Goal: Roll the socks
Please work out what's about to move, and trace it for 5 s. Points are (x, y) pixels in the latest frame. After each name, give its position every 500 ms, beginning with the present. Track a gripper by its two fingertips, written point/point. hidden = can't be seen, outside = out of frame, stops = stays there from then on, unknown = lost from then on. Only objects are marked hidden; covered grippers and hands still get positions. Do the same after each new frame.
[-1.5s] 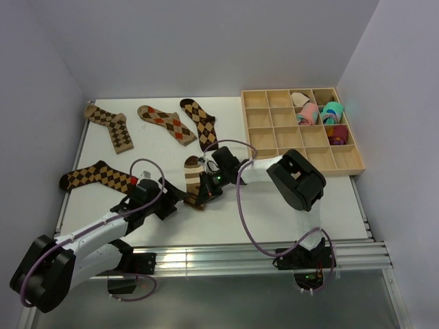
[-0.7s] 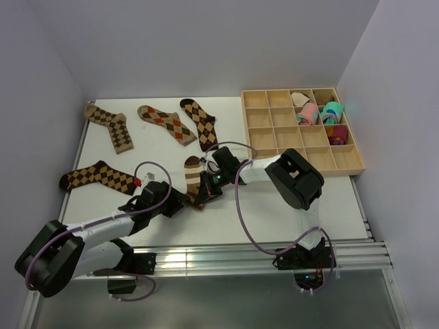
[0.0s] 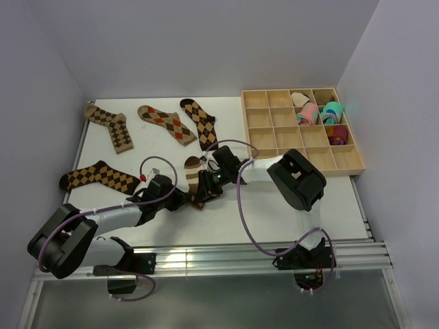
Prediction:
brown and cream striped sock: (195, 183) (196, 182) (197, 181) (197, 180) (197, 178) (188, 188) (176, 201) (176, 200) (178, 203) (179, 205) (181, 206)
robot's left gripper: (188, 198)/(189, 196) (189, 196)/(190, 195) (189, 196)/(190, 196) (189, 196)/(190, 195) (188, 195)/(189, 194) (178, 197)/(185, 190) (160, 201)/(172, 189) (160, 206)/(170, 196) (168, 186)/(173, 181) (178, 178)/(178, 178) (183, 175)/(183, 175)
robot's right gripper: (194, 203)/(199, 203) (199, 195)/(205, 190) (191, 206)/(197, 199) (192, 209)/(198, 201) (193, 203)/(197, 199) (189, 204)/(189, 204) (185, 215)/(185, 215) (187, 212)/(187, 212) (184, 221)/(184, 221) stops

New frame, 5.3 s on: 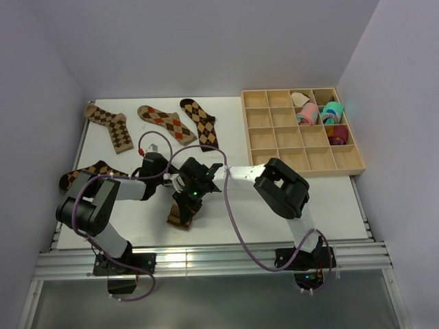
brown and cream striped sock: (181, 206) (180, 207) (180, 208) (180, 208) (180, 207) (185, 200) (187, 192) (187, 188) (187, 188) (187, 187) (186, 183)
robot's left gripper: (182, 174)/(183, 173) (161, 173)/(173, 162) (137, 183)/(149, 167) (153, 215)/(162, 198) (167, 218)/(172, 209) (178, 195)/(182, 190) (164, 199)/(174, 186) (169, 202)/(177, 192) (171, 197)/(178, 188) (172, 195)/(175, 191) (172, 193)/(173, 193)
robot's right gripper: (182, 223)/(182, 223) (181, 223)/(181, 223) (181, 223)/(181, 223) (180, 223)/(180, 223) (180, 221)/(180, 221) (186, 211)/(186, 211) (185, 202)/(185, 202) (184, 198)/(184, 198) (184, 198)/(184, 198) (184, 198)/(184, 198) (192, 195)/(199, 191)

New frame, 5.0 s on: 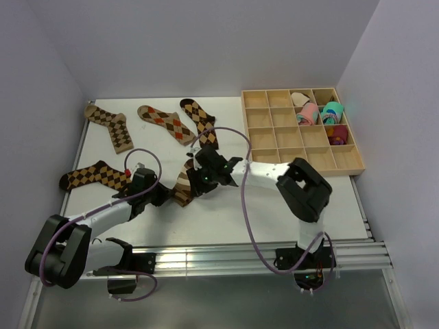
robot's left gripper: (172, 193)/(173, 193) (172, 193)/(172, 193) (173, 193)/(173, 193) (172, 193)/(173, 193) (171, 191)/(171, 190) (166, 195)/(174, 188) (159, 192)/(171, 180) (167, 188)/(173, 182) (177, 176)/(177, 176) (182, 174)/(182, 174) (172, 183)/(179, 178)
robot's right gripper: (192, 195)/(199, 191) (181, 198)/(185, 192) (178, 206)/(181, 200) (176, 208)/(180, 199) (176, 203)/(179, 197) (179, 198)/(179, 198) (184, 199)/(184, 199) (187, 204)/(187, 204) (188, 205)/(188, 205) stops

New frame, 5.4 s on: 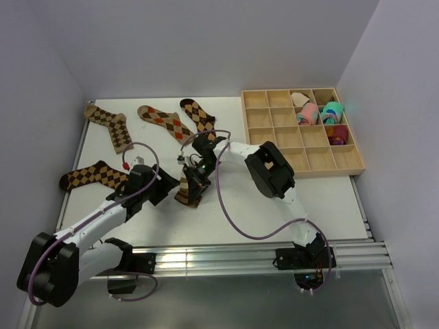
brown and cream striped sock: (188, 189) (189, 188) (190, 188) (193, 185) (195, 174) (198, 166) (197, 166) (193, 167) (182, 172) (178, 174) (177, 174)
robot's left gripper: (167, 193)/(178, 182) (176, 204)/(184, 194) (178, 200)/(183, 194) (181, 193)/(183, 191) (182, 181)/(184, 179) (182, 178)/(185, 176) (182, 178)/(185, 177) (180, 177)/(183, 175) (154, 180)/(168, 168) (158, 193)/(168, 180) (159, 192)/(167, 179)
robot's right gripper: (191, 203)/(191, 203) (190, 202)/(190, 202) (190, 203)/(190, 203) (190, 200)/(191, 199) (198, 197)/(206, 191) (186, 194)/(196, 182) (186, 191)/(193, 181) (187, 186)/(187, 186) (179, 188)/(179, 188) (175, 192)/(175, 192) (175, 191)/(175, 191)

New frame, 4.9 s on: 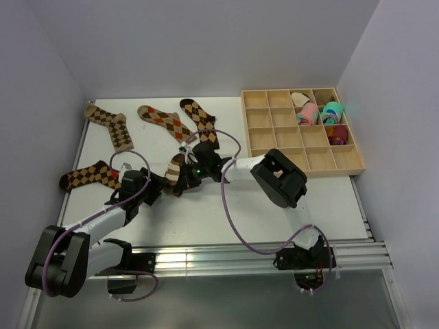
brown and cream striped sock: (177, 174) (177, 174) (182, 174) (189, 173) (191, 171) (192, 170) (192, 170) (191, 172) (186, 176) stops
robot's left gripper: (159, 192)/(167, 180) (160, 188)/(166, 178) (168, 179)/(169, 178) (174, 175)/(175, 174) (176, 174)/(176, 174) (176, 175)/(177, 174) (177, 175)/(177, 174) (174, 176)/(177, 173) (162, 188)/(175, 175) (166, 187)/(174, 178) (171, 182)/(174, 179)
robot's right gripper: (175, 192)/(175, 192) (175, 191)/(175, 191) (178, 190)/(178, 190) (188, 186)/(195, 182) (176, 190)/(182, 182) (177, 189)/(184, 180) (183, 190)/(189, 184) (185, 188)/(185, 188) (184, 192)/(184, 192) (184, 195)/(184, 195) (186, 195)/(191, 193)

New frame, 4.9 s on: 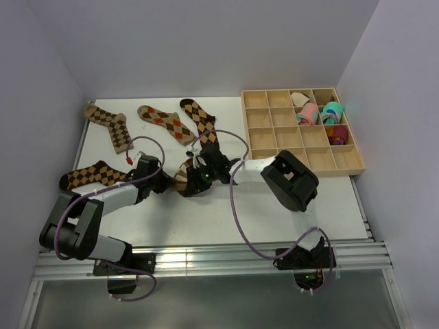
robot's left gripper: (171, 183)/(173, 180) (173, 181)/(175, 178) (174, 181)/(177, 178) (174, 181)/(177, 178) (168, 185)/(175, 178) (163, 191)/(175, 180) (168, 188)/(174, 182) (174, 183)/(177, 180) (176, 182)/(180, 179) (177, 182)/(180, 180) (171, 187)/(181, 179)
robot's right gripper: (185, 195)/(189, 193) (181, 191)/(188, 182) (182, 193)/(188, 183) (183, 195)/(188, 188) (184, 194)/(184, 194) (185, 194)/(185, 194) (185, 194)/(185, 194) (192, 193)/(200, 188) (177, 196)/(186, 182) (185, 190)/(186, 188) (185, 189)/(185, 188)

